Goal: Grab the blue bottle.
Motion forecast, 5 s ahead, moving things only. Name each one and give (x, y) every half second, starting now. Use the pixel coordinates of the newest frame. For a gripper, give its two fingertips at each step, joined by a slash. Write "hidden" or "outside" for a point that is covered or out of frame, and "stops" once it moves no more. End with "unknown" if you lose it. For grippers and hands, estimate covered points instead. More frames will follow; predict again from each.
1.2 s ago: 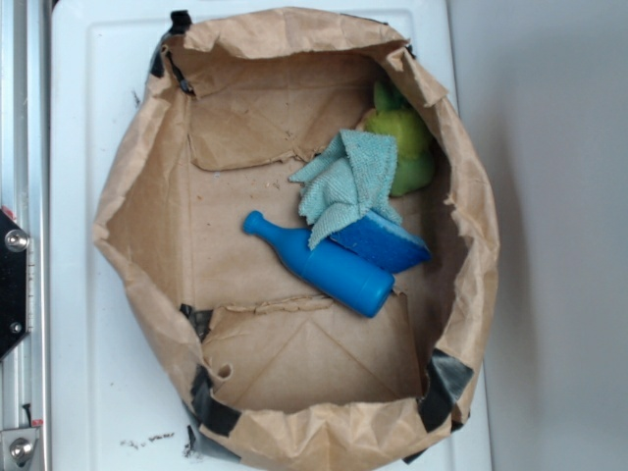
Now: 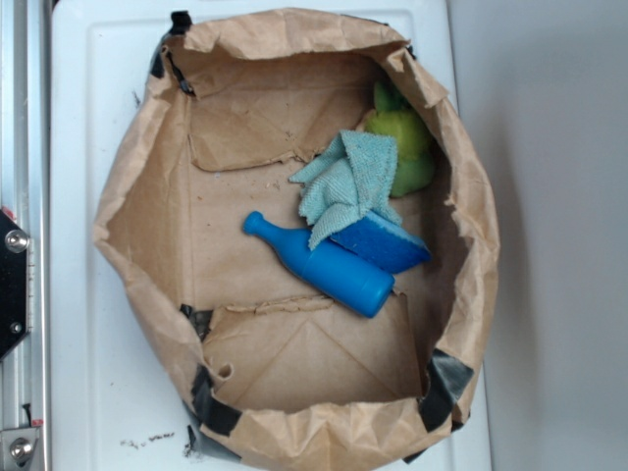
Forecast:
black robot gripper: outside outside (336, 334)/(329, 175) (323, 312)/(359, 172) (325, 306)/(373, 175) (322, 321)/(373, 194) (311, 329)/(361, 207) (304, 329)/(350, 221) (302, 320)/(339, 240) (306, 313)/(334, 252) (313, 312)/(337, 255)

